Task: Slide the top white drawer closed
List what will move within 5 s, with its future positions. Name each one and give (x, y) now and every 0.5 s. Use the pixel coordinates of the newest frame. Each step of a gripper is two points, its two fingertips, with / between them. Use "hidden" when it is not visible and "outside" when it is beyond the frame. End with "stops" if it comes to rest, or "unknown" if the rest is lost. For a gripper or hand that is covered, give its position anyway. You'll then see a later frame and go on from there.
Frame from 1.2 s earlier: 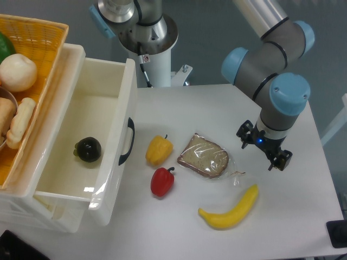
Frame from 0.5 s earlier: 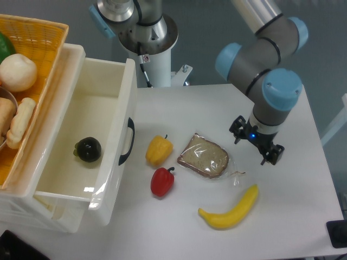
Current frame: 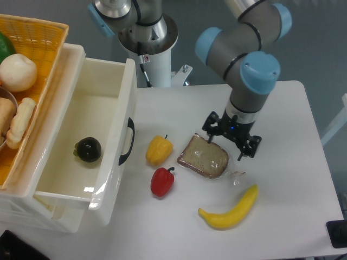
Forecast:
top white drawer: (89, 139) (89, 139) (89, 139) (89, 139) (89, 139) (85, 138) (79, 137) (72, 135) (67, 134) stops
dark round mangosteen: (88, 149) (88, 149) (88, 149) (88, 149) (87, 149) (79, 148) (68, 147) (55, 146) hidden hidden hidden
gripper: (237, 157)/(210, 141) (201, 153)/(189, 147) (165, 148)/(165, 148) (147, 153)/(147, 153) (133, 152)/(133, 152) (128, 150)/(128, 150) (113, 149)/(113, 149) (96, 148)/(96, 148) (89, 147)/(89, 147) (100, 152)/(89, 145) (157, 160)/(125, 146)

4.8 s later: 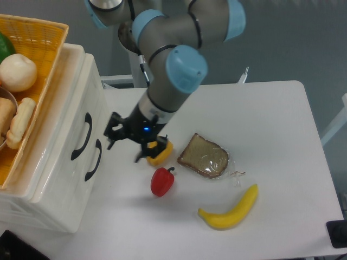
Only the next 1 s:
gripper: (136, 159)/(107, 144) (200, 161)/(168, 150) (255, 153)/(226, 138)

